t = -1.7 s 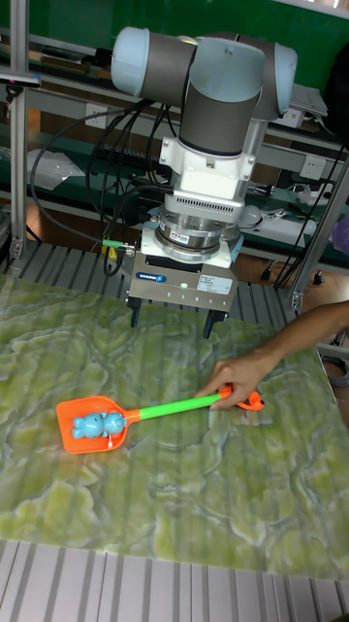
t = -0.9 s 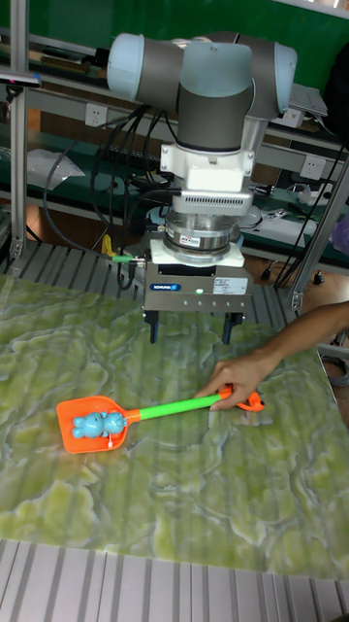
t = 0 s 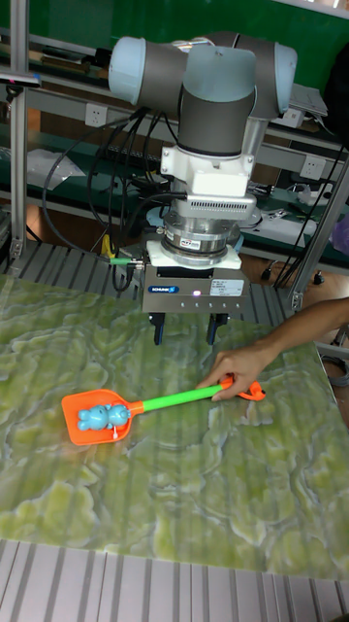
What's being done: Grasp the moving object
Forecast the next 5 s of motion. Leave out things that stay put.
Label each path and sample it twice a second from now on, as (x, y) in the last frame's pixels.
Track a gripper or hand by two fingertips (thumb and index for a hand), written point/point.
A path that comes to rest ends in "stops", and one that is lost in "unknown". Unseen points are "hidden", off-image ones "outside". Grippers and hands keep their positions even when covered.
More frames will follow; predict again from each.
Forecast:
blue wind-up toy rabbit: (104, 417) (100, 415) (98, 413) stops
robot gripper: (158, 344)/(210, 344) (162, 345)/(193, 345) (166, 346)/(178, 346) (166, 347)/(176, 348) (167, 350)/(177, 351) (173, 344)/(182, 344) (179, 337)/(188, 337) (179, 332)/(188, 331) (170, 332)/(178, 330) (131, 355)/(140, 350) (93, 377)/(101, 370)

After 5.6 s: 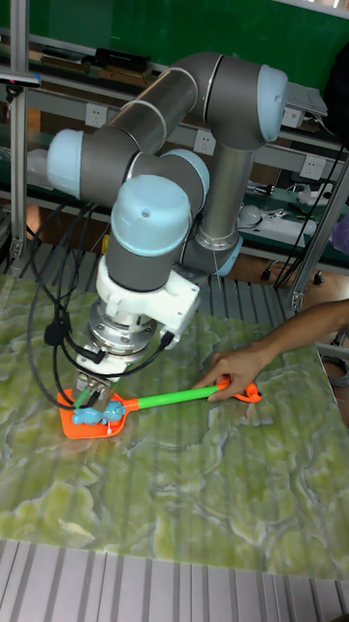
blue wind-up toy rabbit: (98, 413) (95, 411) (92, 408) (91, 408) (94, 410) (96, 412) (96, 412) (95, 412) (88, 409) (84, 412) (86, 423)
orange and green toy shovel: (148, 402) (146, 401) (144, 399) (143, 399) (145, 400) (147, 402) (147, 402) (146, 401) (140, 399) (136, 402) (138, 411)
robot gripper: (97, 401)/(112, 378) (95, 404)/(110, 377) (92, 408)/(109, 376) (91, 414)/(108, 379) (92, 423)/(107, 387) (94, 430)/(107, 392) (102, 426)/(114, 388) (107, 416)/(118, 378) (111, 398)/(122, 360) (107, 393)/(118, 355) (89, 410)/(99, 372)
human hand: (208, 400)/(193, 388) (206, 398)/(191, 386) (205, 396)/(189, 385) (204, 396)/(188, 384) (206, 397)/(190, 386) (207, 398)/(191, 387) (207, 398)/(191, 387) (206, 398)/(190, 387) (201, 397)/(185, 385) (199, 399)/(183, 387) (201, 406)/(185, 395)

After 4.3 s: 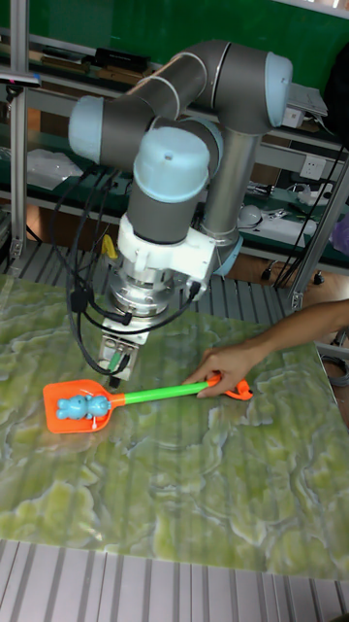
blue wind-up toy rabbit: (83, 407) (85, 418) (86, 426) (85, 420) (85, 414) (91, 416) (97, 418) (97, 420) (94, 423) (94, 424) (104, 420)
orange and green toy shovel: (136, 398) (137, 407) (138, 413) (138, 408) (137, 402) (143, 405) (149, 408) (148, 410) (143, 412) (142, 413) (151, 410)
robot gripper: (113, 386)/(125, 349) (96, 403)/(107, 365) (84, 418)/(94, 380) (93, 426)/(100, 388) (102, 433)/(107, 396) (99, 432)/(104, 395) (96, 430)/(101, 395) (91, 431)/(101, 397) (84, 433)/(102, 402) (80, 435)/(105, 405) (91, 433)/(119, 407)
human hand: (198, 396)/(182, 384) (200, 403)/(184, 392) (202, 408)/(185, 397) (200, 403)/(184, 392) (199, 398)/(183, 387) (204, 400)/(189, 389) (210, 402)/(194, 391) (209, 404)/(193, 393) (206, 406)/(189, 395) (204, 407)/(188, 397) (211, 403)/(195, 392)

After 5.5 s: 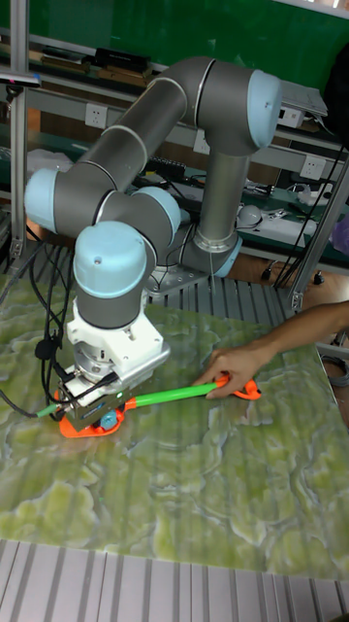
blue wind-up toy rabbit: (99, 410) (101, 414) (107, 424) (114, 435) (112, 436) (102, 426) (91, 416) (90, 412) (92, 410) (102, 412) (113, 409)
orange and green toy shovel: (146, 401) (147, 406) (152, 414) (159, 420) (160, 419) (153, 413) (146, 407) (155, 407) (168, 408) (169, 394) (164, 384)
robot gripper: (89, 425)/(117, 402) (86, 419)/(113, 401) (89, 421)/(114, 406) (99, 434)/(124, 420) (101, 436)/(127, 423) (89, 423)/(117, 412) (78, 411)/(108, 400) (77, 407)/(109, 398) (79, 404)/(113, 398) (90, 407)/(126, 404) (103, 405)/(139, 404)
human hand: (206, 397)/(191, 385) (208, 402)/(193, 390) (213, 408)/(197, 397) (219, 410)/(203, 400) (220, 409)/(203, 399) (214, 406)/(198, 395) (208, 403)/(192, 392) (216, 402)/(200, 391) (227, 401)/(211, 391) (224, 391)/(210, 380) (218, 385)/(205, 373)

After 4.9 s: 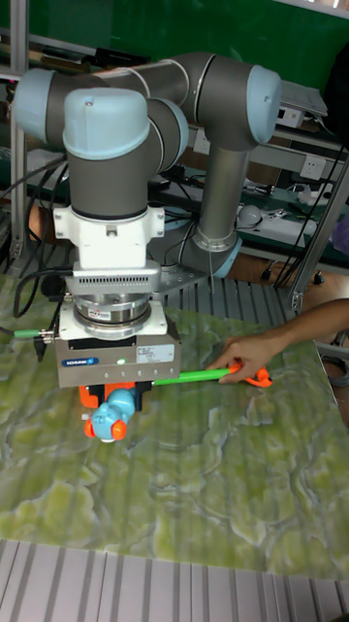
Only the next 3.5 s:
blue wind-up toy rabbit: (112, 414) (117, 388) (117, 386) (117, 389) (116, 393) (115, 400) (114, 408) (113, 411)
orange and green toy shovel: (166, 380) (154, 402) (153, 407) (154, 408) (156, 408) stops
robot gripper: (101, 410)/(139, 409) (107, 384)/(141, 383) (107, 380)/(141, 379) (105, 381)/(140, 380) (103, 382)/(139, 381) (95, 399)/(132, 396) (85, 419)/(124, 415) (81, 427)/(121, 423)
human hand: (219, 381)/(206, 369) (214, 401)/(199, 389) (214, 405)/(199, 393) (216, 405)/(200, 393) (217, 405)/(201, 393) (217, 406)/(202, 395) stops

